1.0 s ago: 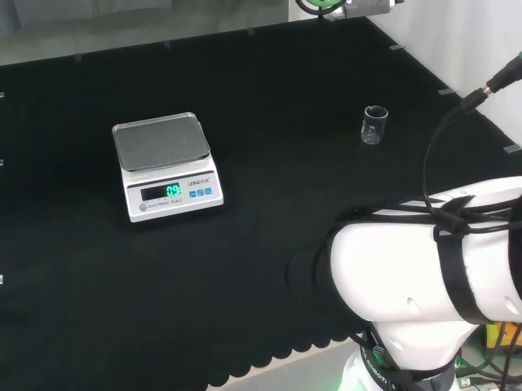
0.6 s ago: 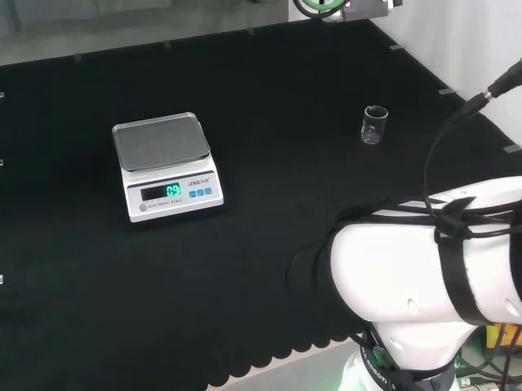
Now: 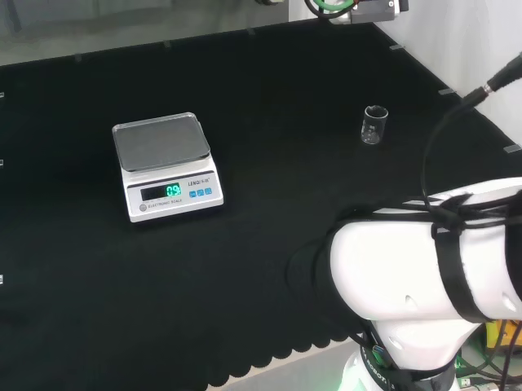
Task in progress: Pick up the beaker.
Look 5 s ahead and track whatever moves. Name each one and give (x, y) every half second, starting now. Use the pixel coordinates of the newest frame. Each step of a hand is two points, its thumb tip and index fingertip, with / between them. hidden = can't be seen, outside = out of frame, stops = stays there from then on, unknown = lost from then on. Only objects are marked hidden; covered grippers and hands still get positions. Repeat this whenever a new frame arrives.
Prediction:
white five-fingered robot hand: (259, 2)/(330, 2) (270, 7)/(341, 8) (297, 21)/(364, 23) (333, 25)/(396, 28) (344, 50)/(404, 55) (348, 71)/(406, 76) (347, 87)/(404, 93) (346, 101)/(402, 106) (345, 114)/(400, 117) (350, 124)/(395, 126) (357, 125)/(387, 127)

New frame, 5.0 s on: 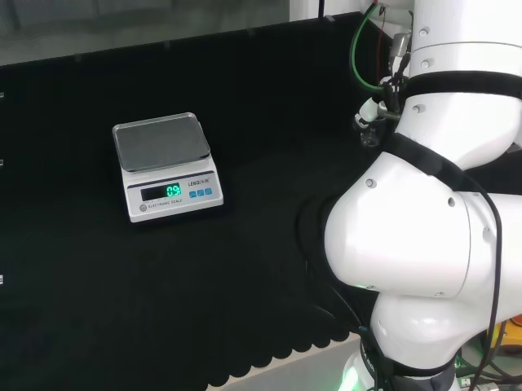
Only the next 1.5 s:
small clear glass beaker: (373, 127) (369, 122) (365, 112) (347, 82)
white five-fingered robot hand: (357, 125)/(387, 127) (355, 119)/(384, 121) (350, 108)/(379, 110) (331, 78)/(362, 80)

